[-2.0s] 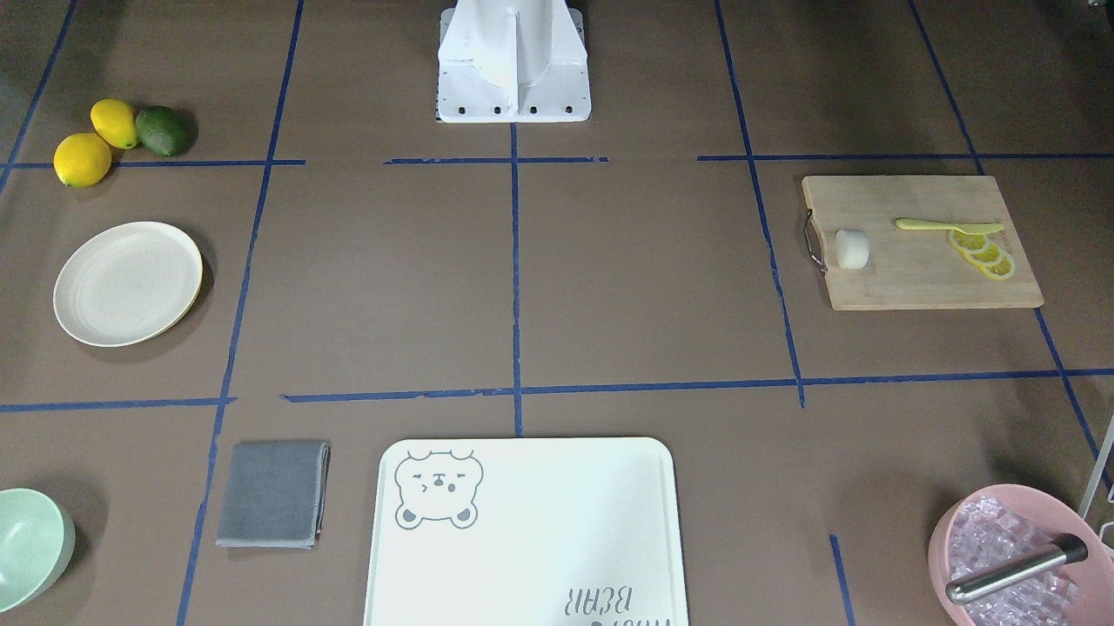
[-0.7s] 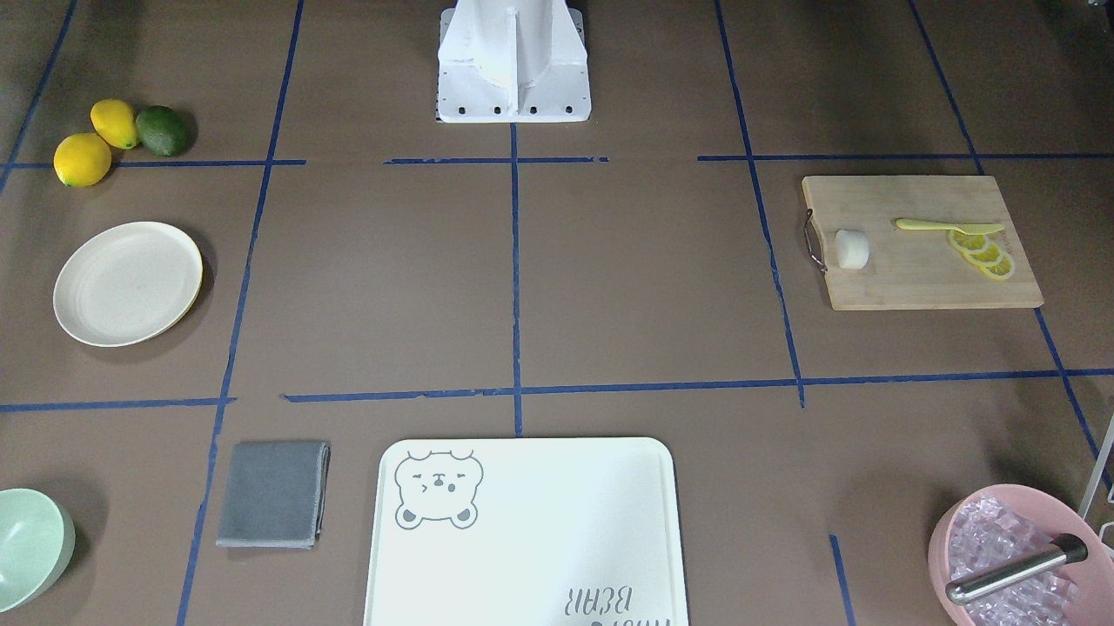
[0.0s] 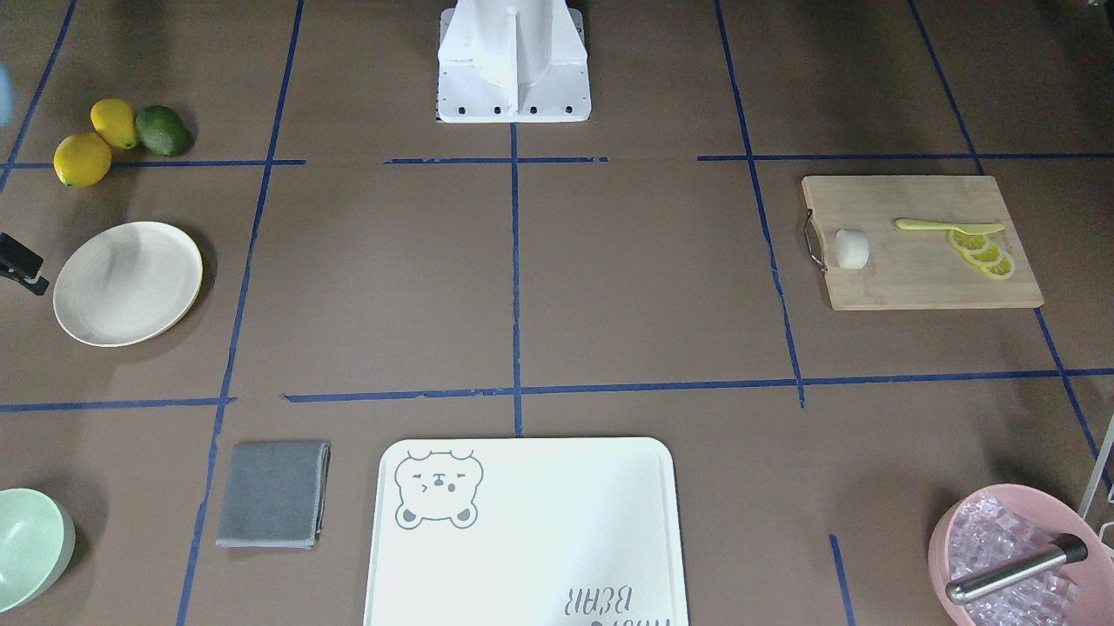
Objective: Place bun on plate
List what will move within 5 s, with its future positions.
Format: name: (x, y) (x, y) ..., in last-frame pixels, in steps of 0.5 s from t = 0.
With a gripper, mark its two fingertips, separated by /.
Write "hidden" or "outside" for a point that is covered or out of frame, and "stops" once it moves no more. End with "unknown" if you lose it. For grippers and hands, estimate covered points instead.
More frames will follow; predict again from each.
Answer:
round white plate: (127, 283) (127, 283) (127, 283) (127, 283) (127, 283) (130, 281) (209, 283) (324, 288) (439, 292) (490, 291) (499, 287)
robot's right gripper: (43, 291)/outside (73, 278)/(10, 276) (85, 277)/(25, 276) (88, 281)/(30, 279) (85, 284)/(51, 284) (75, 282)/(70, 283) (81, 280)/(78, 281) (234, 304)/(232, 304) (390, 297)/(388, 297) (439, 281)/(437, 281) (449, 273)/(445, 273)

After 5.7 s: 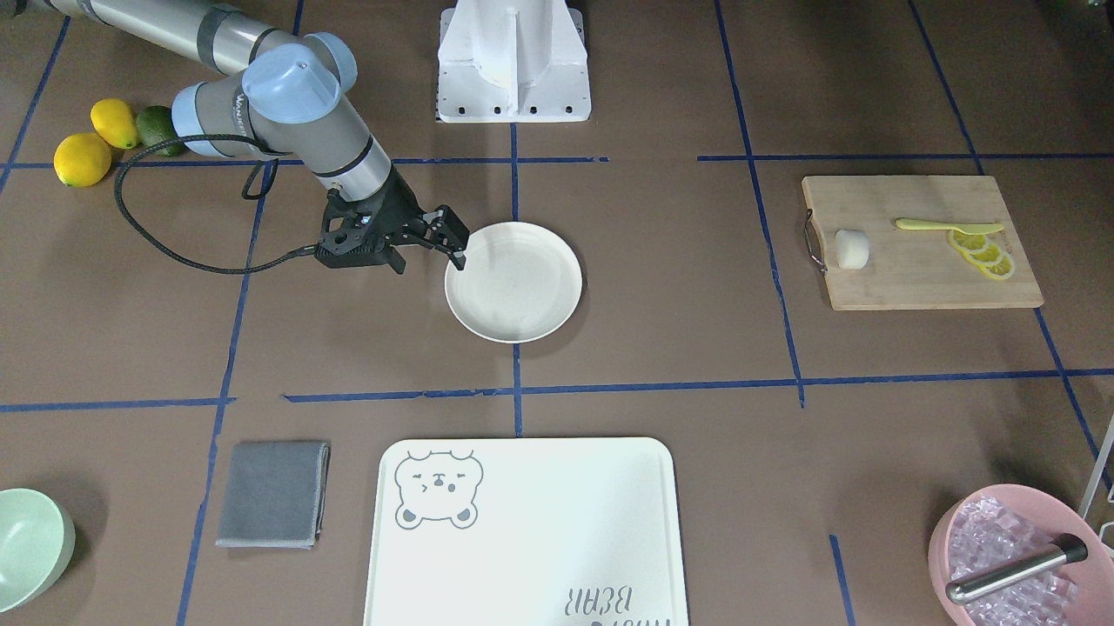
small white bun: (851, 249) (851, 249) (851, 249) (851, 249) (851, 249) (851, 249) (851, 249) (857, 250) (864, 252) (805, 246) (704, 235)
robot's left gripper: outside outside/(1063, 224) (990, 236)/(930, 234) (917, 238)/(861, 238) (877, 238)/(823, 238) (871, 244)/(820, 244) (869, 247)/(825, 247) (857, 248)/(842, 248) (863, 250)/(852, 250) (852, 244)/(839, 245) (746, 235)/(731, 237)
robot's right gripper: (459, 266)/(405, 270) (402, 269)/(338, 270) (293, 294)/(220, 299) (166, 302)/(88, 314) (125, 302)/(45, 314) (111, 297)/(31, 308) stops

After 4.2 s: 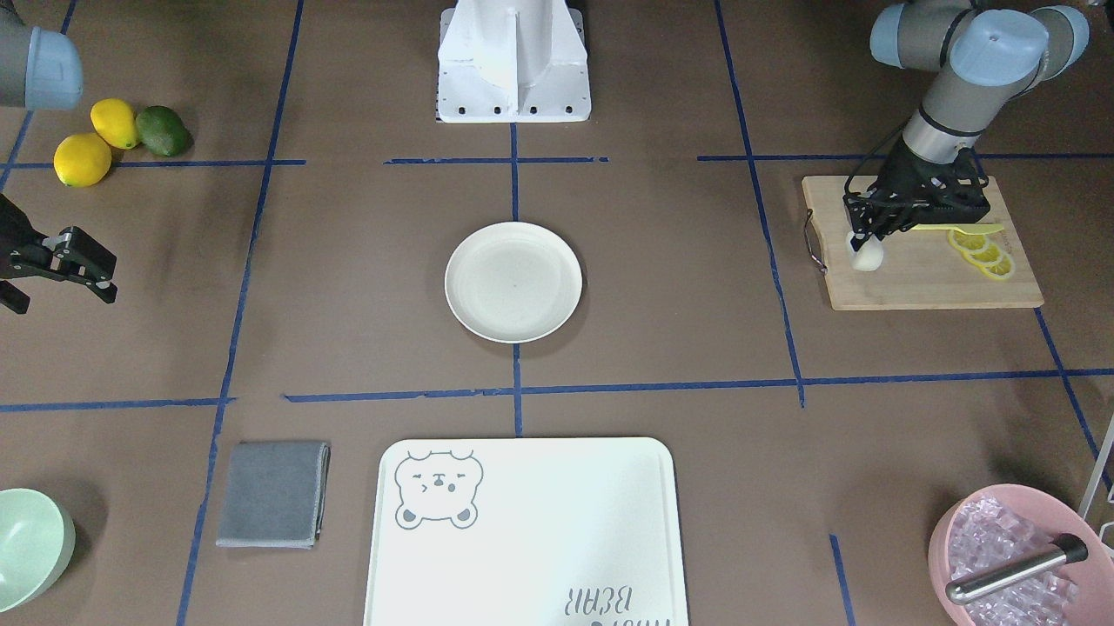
small white bun: (867, 252) (766, 241) (665, 230) (602, 243) (552, 263) (514, 279) stops
robot's left gripper: (866, 248)/(855, 249) (824, 246)/(810, 247) (681, 225)/(667, 228) (556, 231)/(541, 234) (517, 265)/(502, 269) (525, 275)/(505, 279) (540, 271)/(497, 278) (596, 263)/(533, 272) (779, 291)/(707, 298) (1029, 306)/(950, 304) outside
robot's right gripper: (111, 297)/(31, 308) (109, 297)/(29, 306) (99, 294)/(19, 302) (72, 291)/outside (4, 279)/outside outside outside outside outside outside outside

